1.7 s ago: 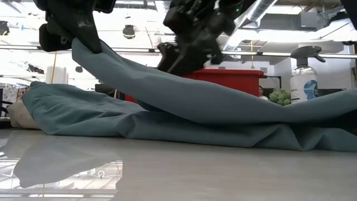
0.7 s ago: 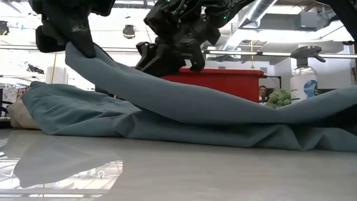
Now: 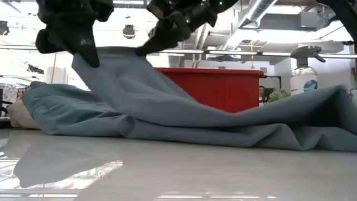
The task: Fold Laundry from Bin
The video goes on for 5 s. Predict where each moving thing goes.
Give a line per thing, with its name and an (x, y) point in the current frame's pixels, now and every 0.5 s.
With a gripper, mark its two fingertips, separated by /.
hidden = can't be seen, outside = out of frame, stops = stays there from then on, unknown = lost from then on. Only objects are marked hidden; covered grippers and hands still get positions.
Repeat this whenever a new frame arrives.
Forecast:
blue-green pants: (195, 110) (195, 112) (195, 114) (195, 117) stops
robot's left gripper: (89, 68)/(89, 68) (96, 76)/(96, 76) (99, 79)/(99, 79) (77, 98)/(81, 96) (65, 107)/(73, 107) (71, 107)/(80, 107) (98, 82)/(108, 77) (150, 57)/(159, 48) (150, 61)/(157, 51) stops
robot's right gripper: (140, 56)/(140, 56) (147, 71)/(147, 71) (149, 71)/(148, 71) (154, 72)/(152, 73) (143, 93)/(141, 94) (145, 109)/(143, 110) (147, 114)/(147, 114) (208, 62)/(204, 70) outside outside outside

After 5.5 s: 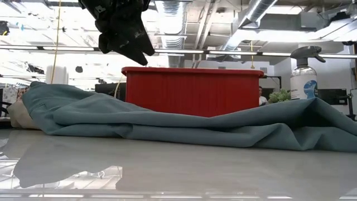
blue-green pants: (195, 119) (195, 119) (195, 119) (195, 119) (195, 119) (198, 118) (211, 112) (211, 111) (204, 112) (190, 113) (186, 116)
robot's left gripper: (147, 63)/(152, 54) (146, 63)/(152, 55) (146, 63)/(152, 55) (147, 63)/(152, 54) (147, 63)/(153, 54) (147, 62)/(154, 54) (148, 63)/(156, 55) (151, 63)/(160, 55) (152, 62)/(161, 54) (151, 63)/(160, 55) (148, 65)/(158, 57)
robot's right gripper: outside outside outside outside outside outside outside outside outside outside (204, 3)/(195, 29)

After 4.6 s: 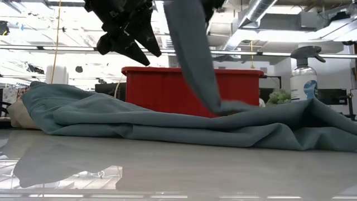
robot's left gripper: (150, 63)/(160, 55) (147, 66)/(156, 59) (145, 67)/(155, 60) (144, 68)/(153, 61) (143, 68)/(152, 62) (142, 69)/(151, 64) (142, 69)/(150, 64) (134, 73)/(142, 67) (125, 73)/(133, 68) (119, 73)/(127, 66) (115, 72)/(122, 64)
robot's right gripper: (188, 6)/(186, 11) (230, 4)/(218, 31) (266, 46)/(243, 59) (250, 78)/(230, 86) (245, 119)/(226, 118) (235, 118)/(230, 118) (220, 95)/(220, 95) (214, 101)/(214, 101) (218, 103)/(217, 104) (215, 90)/(211, 95) (199, 57)/(183, 63)

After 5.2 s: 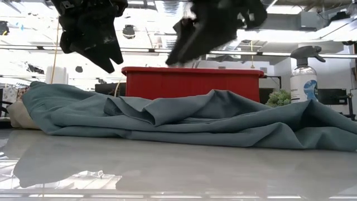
blue-green pants: (186, 117) (186, 117) (186, 117) (186, 116) (186, 116) (186, 115) (186, 115) (185, 115) (181, 115) (177, 115) (175, 115)
robot's left gripper: (113, 71)/(121, 63) (108, 73)/(115, 66) (108, 73)/(114, 67) (107, 74)/(114, 67) (102, 96)/(113, 90) (109, 106)/(123, 93) (118, 108)/(123, 105) (123, 93)/(123, 93) (95, 78)/(95, 78) (83, 87)/(83, 87) (70, 94)/(70, 94)
robot's right gripper: (183, 58)/(169, 61) (168, 112)/(154, 106) (170, 97)/(169, 97) (157, 78)/(156, 77) (160, 83)/(160, 83) (162, 85)/(162, 85) (161, 85)/(161, 85) (161, 84)/(161, 84) (147, 64)/(147, 65) (143, 62)/(143, 63) (149, 67)/(148, 67)

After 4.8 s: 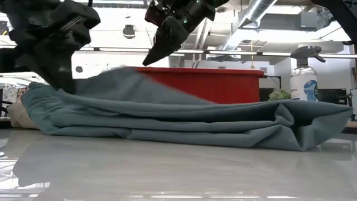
blue-green pants: (175, 115) (174, 116) (174, 117) (174, 118) (175, 118) (175, 118) (175, 118) (172, 118) (167, 119) (162, 119) (160, 119)
robot's left gripper: (69, 94)/(69, 94) (65, 96)/(65, 96) (61, 96)/(61, 96) (68, 95)/(68, 95) (62, 98)/(70, 95) (145, 30)/(150, 21) (213, 62)/(213, 62) (204, 130)/(204, 130) (193, 142)/(193, 142) (188, 147)/(188, 147) (187, 148)/(187, 148)
robot's right gripper: (144, 63)/(144, 63) (189, 69)/(186, 75) (277, 107)/(265, 114) (257, 114)/(248, 115) (260, 123)/(252, 123) (255, 123)/(255, 123) (255, 123)/(255, 123) (258, 120)/(258, 120) (259, 113)/(259, 113) (260, 107)/(258, 108) (281, 102)/(277, 108)

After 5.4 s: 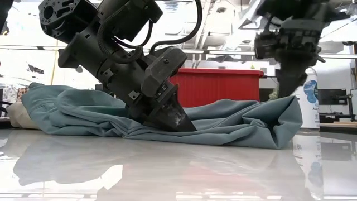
robot's left gripper: (187, 149)/(187, 149) (195, 133)/(195, 133) (227, 37)/(227, 37) (307, 63)/(307, 63) (294, 107)/(294, 107) (303, 94)/(303, 94) (294, 115)/(294, 115) (285, 145)/(285, 145) (279, 155)/(279, 155) (276, 165)/(276, 165) (276, 167)/(276, 167)
robot's right gripper: (279, 94)/(279, 101) (290, 128)/(290, 128) (287, 137)/(287, 136) (285, 136)/(285, 136) (285, 136)/(286, 136) (289, 136)/(289, 136) (289, 136)/(288, 136) (290, 136)/(290, 136) (291, 125)/(291, 125) (298, 125)/(298, 125) (289, 113)/(288, 112)

